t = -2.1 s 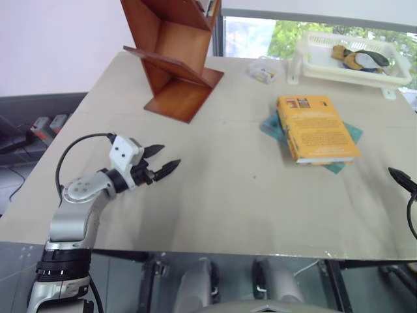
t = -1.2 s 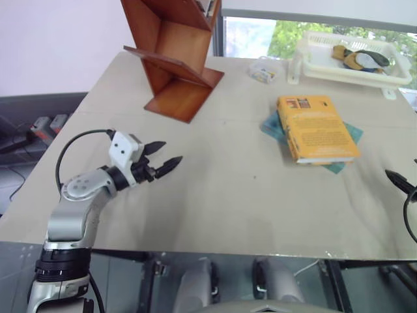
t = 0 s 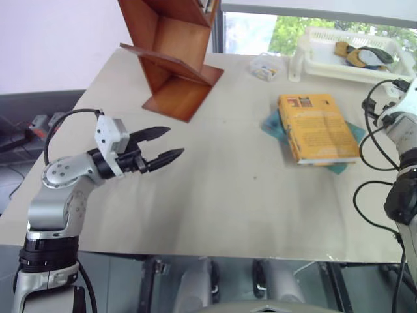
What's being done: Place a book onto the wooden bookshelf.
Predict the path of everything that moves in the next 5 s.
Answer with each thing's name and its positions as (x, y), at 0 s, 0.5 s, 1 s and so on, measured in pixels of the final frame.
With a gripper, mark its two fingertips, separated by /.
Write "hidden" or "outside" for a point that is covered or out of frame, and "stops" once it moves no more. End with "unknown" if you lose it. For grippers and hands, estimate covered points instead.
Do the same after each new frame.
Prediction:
orange book: (317, 129) (313, 127) (310, 127) (300, 127) (284, 127) (265, 127) (253, 127) (254, 130) (255, 130) (251, 131) (249, 134)
teal book: (311, 135) (307, 133) (304, 132) (295, 132) (281, 133) (268, 134) (263, 135) (263, 137) (265, 137) (259, 138) (257, 138)
left gripper: (171, 128)/(184, 149) (167, 132)/(182, 153) (165, 137)/(180, 156) (164, 138)/(180, 157) (166, 135)/(181, 155) (169, 134)/(184, 154) (172, 133)/(187, 153) (175, 132)/(188, 153) (179, 129)/(191, 151) (175, 130)/(189, 151) (174, 129)/(187, 149)
right gripper: (365, 102)/(388, 106) (350, 110)/(360, 129) (343, 111)/(353, 130) (330, 116)/(341, 136) (316, 123)/(324, 141) (293, 139)/(298, 154) (286, 148)/(291, 158) (303, 166)/(317, 165) (300, 132)/(321, 131) (285, 138)/(293, 147) (288, 165)/(301, 164)

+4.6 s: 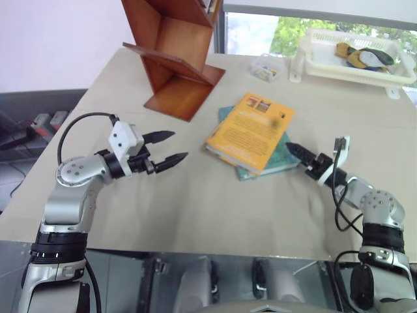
orange book: (250, 133) (249, 134) (248, 134) (248, 135) (248, 134) (250, 128) (251, 124) stops
teal book: (258, 138) (257, 138) (257, 139) (257, 139) (257, 138) (258, 133) (260, 129) stops
left gripper: (175, 132)/(188, 153) (173, 128)/(186, 148) (172, 124)/(185, 144) (171, 121)/(184, 141) (169, 118)/(182, 138) (170, 118)/(182, 139) (170, 119)/(182, 139) (170, 118)/(183, 138) (172, 119)/(184, 140) (172, 126)/(182, 146) (175, 144)/(182, 163)
right gripper: (285, 143)/(293, 153) (289, 170)/(303, 167) (278, 189)/(294, 176) (243, 194)/(260, 178) (223, 192)/(239, 176) (225, 183)/(243, 169) (229, 176)/(249, 163) (236, 177)/(257, 165) (226, 177)/(247, 165) (229, 174)/(250, 162) (223, 174)/(244, 160)

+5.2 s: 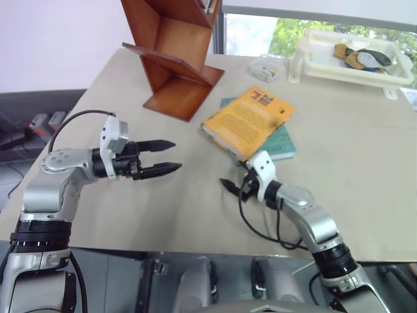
orange book: (248, 123) (248, 123) (250, 123) (250, 123) (250, 123) (251, 128) (250, 131) stops
left gripper: (176, 145)/(182, 164) (175, 145)/(182, 165) (186, 118)/(194, 137) (217, 98)/(224, 117) (234, 113)/(237, 137) (238, 126)/(237, 150) (240, 134)/(236, 158) (238, 126)/(234, 148) (208, 88)/(217, 105) (199, 120)/(208, 126) (205, 131)/(210, 138)
right gripper: (220, 179)/(239, 162) (230, 194)/(246, 173) (262, 181)/(281, 164) (283, 171)/(306, 156) (295, 168)/(319, 154) (297, 166)/(323, 153) (297, 165)/(322, 152) (294, 163)/(319, 150) (289, 158)/(313, 146) (286, 147)/(310, 136) (278, 128)/(300, 125)

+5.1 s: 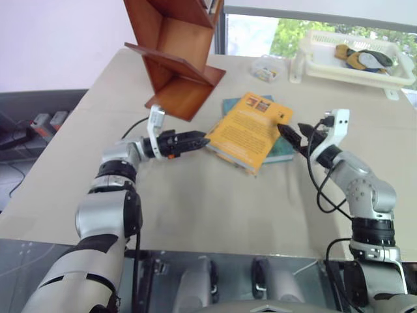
orange book: (249, 132) (248, 129) (246, 129) (244, 129) (242, 131) (242, 136) (242, 141) (241, 140) (245, 141) (249, 141) (252, 143)
left gripper: (207, 134)/(210, 140) (215, 149)/(212, 161) (207, 145)/(205, 160) (165, 139)/(174, 165) (156, 134)/(169, 157) (165, 133)/(178, 148) (175, 131)/(188, 138) (194, 140)/(204, 143) (208, 142)/(214, 140) (221, 149)/(227, 135) (228, 154)/(232, 137)
right gripper: (277, 124)/(298, 123) (274, 121)/(293, 123) (267, 123)/(283, 122) (258, 122)/(277, 119) (254, 124)/(272, 118) (252, 128)/(268, 118) (250, 132)/(265, 118) (258, 129)/(271, 114) (293, 163)/(304, 136) (308, 195)/(320, 162) (315, 206)/(327, 171)

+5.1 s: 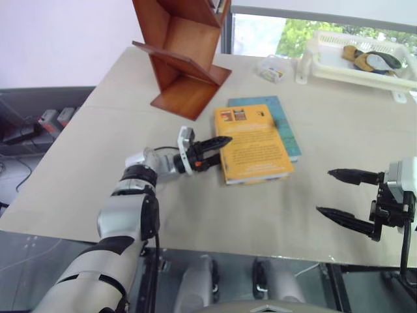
orange book: (252, 143) (254, 118) (254, 84) (249, 44) (233, 27) (212, 35) (190, 43) (184, 48) (184, 50) stops
left gripper: (229, 155)/(233, 138) (229, 135)/(234, 126) (225, 103)/(231, 103) (214, 45)/(221, 64) (212, 16)/(212, 39) (194, 24)/(196, 45) (175, 32)/(180, 52) (152, 14)/(165, 59) (151, 8)/(163, 55) (196, 37)/(206, 81) (233, 56)/(252, 82)
right gripper: (316, 207)/(328, 172) (322, 198)/(334, 164) (338, 181)/(351, 150) (387, 152)/(393, 126) (403, 145)/(407, 120) (401, 146)/(404, 121) (398, 147)/(401, 123) (396, 147)/(400, 124) (394, 147)/(399, 124) (394, 147)/(399, 124) (397, 145)/(403, 122)

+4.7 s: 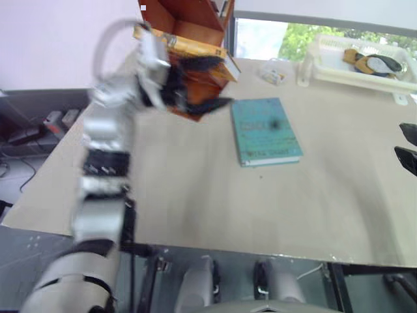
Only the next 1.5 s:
orange book: (186, 53) (184, 53) (178, 50) (176, 52)
left gripper: (224, 60)/(234, 100) (238, 53)/(264, 69) (233, 58)/(262, 69) (200, 131)/(220, 142)
right gripper: (394, 147)/(399, 125) (399, 144)/(405, 120) (399, 145)/(404, 121) (371, 171)/(383, 151)

